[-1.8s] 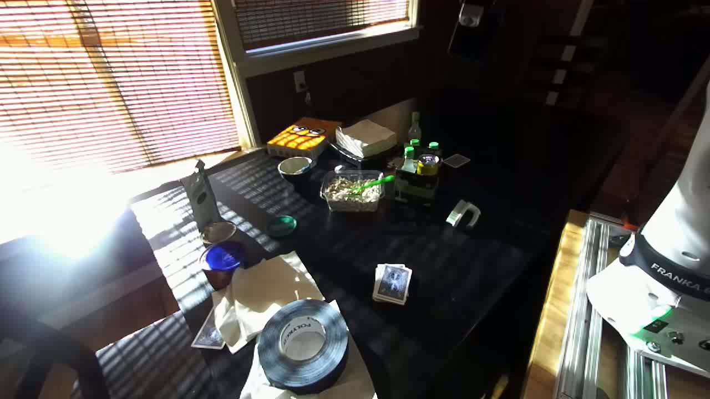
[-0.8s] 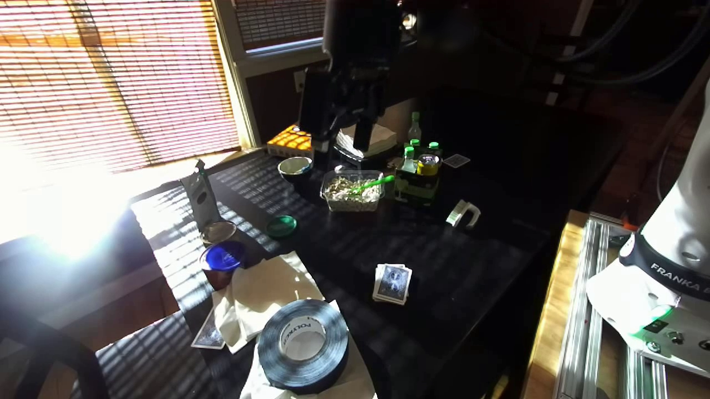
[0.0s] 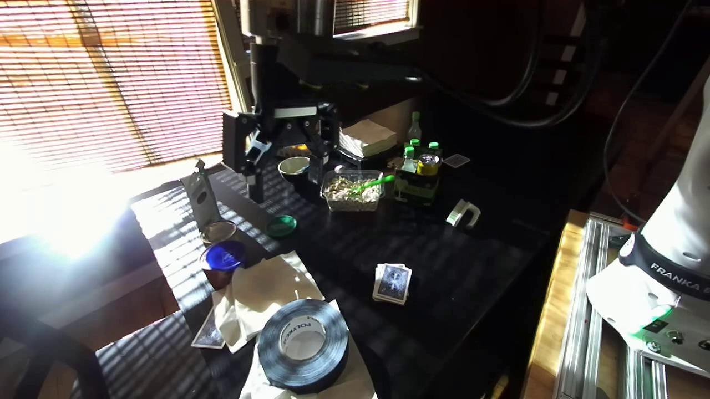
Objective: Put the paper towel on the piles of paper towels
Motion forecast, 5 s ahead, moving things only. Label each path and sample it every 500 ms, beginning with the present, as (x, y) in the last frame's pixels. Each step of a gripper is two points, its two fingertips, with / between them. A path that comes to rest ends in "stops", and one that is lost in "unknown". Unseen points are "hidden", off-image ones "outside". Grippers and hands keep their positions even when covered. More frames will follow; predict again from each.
white paper towel: (272, 292) (272, 292) (272, 292) (272, 292) (272, 292) (272, 292) (272, 292) (271, 292) (269, 292) (265, 288) (246, 269)
gripper: (312, 180)/(258, 197) (291, 198)/(239, 215) (282, 258)/(231, 286) (277, 250)/(230, 277) (264, 256)/(223, 282) (261, 282)/(223, 308) (258, 288)/(228, 308) (258, 288)/(231, 305) (254, 294)/(241, 303) (239, 295)/(237, 296) (220, 251)/(219, 251)

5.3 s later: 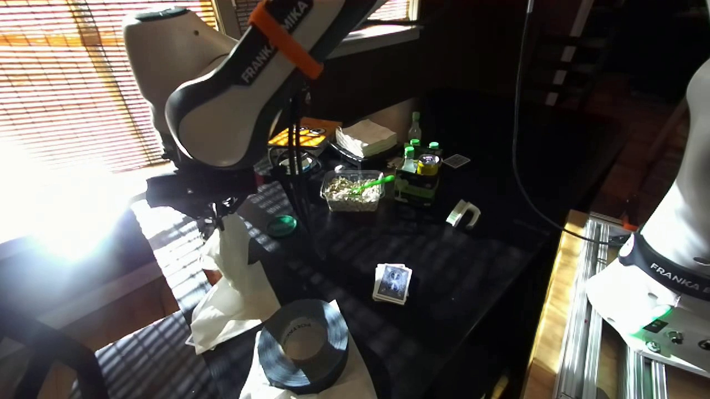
white paper towel: (234, 257) (244, 233) (270, 174) (294, 142) (316, 126) (338, 111) (348, 103) (360, 95) (364, 90) (359, 95) (356, 98)
blue plastic lid: hidden hidden hidden (309, 107) (332, 90) (354, 74) (365, 67) (377, 65) (381, 66) (377, 70) (377, 77)
gripper: (221, 226)/(219, 226) (232, 209)/(230, 210) (266, 148)/(265, 148) (280, 125)/(279, 125) (301, 109)/(300, 109) (337, 83)/(336, 83) (344, 82)/(343, 82) (361, 71)/(360, 71) (361, 70)/(361, 70) (358, 73)/(358, 73) (356, 83)/(355, 82)

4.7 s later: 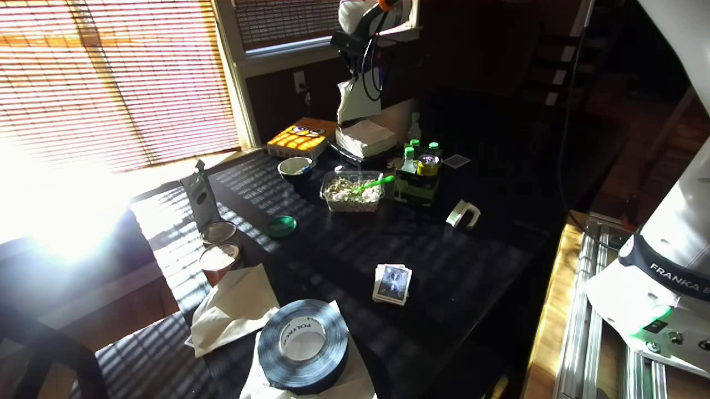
white paper towel: (358, 98) (354, 99) (356, 105) (358, 112) (361, 118) (360, 119) (366, 125) (367, 128) stops
blue plastic lid: (377, 73) (376, 80) (375, 86) (375, 91) (374, 96) (374, 96) (381, 104) (385, 109) (385, 111) stops
gripper: (357, 78)/(356, 78) (354, 80)/(353, 80) (350, 82)/(349, 82) (350, 87)/(349, 87) (356, 98)/(355, 98) (355, 100)/(354, 100) (369, 110)/(368, 110) (370, 117)/(370, 117) (370, 117)/(369, 117) (374, 118)/(374, 118) (375, 121)/(374, 121)

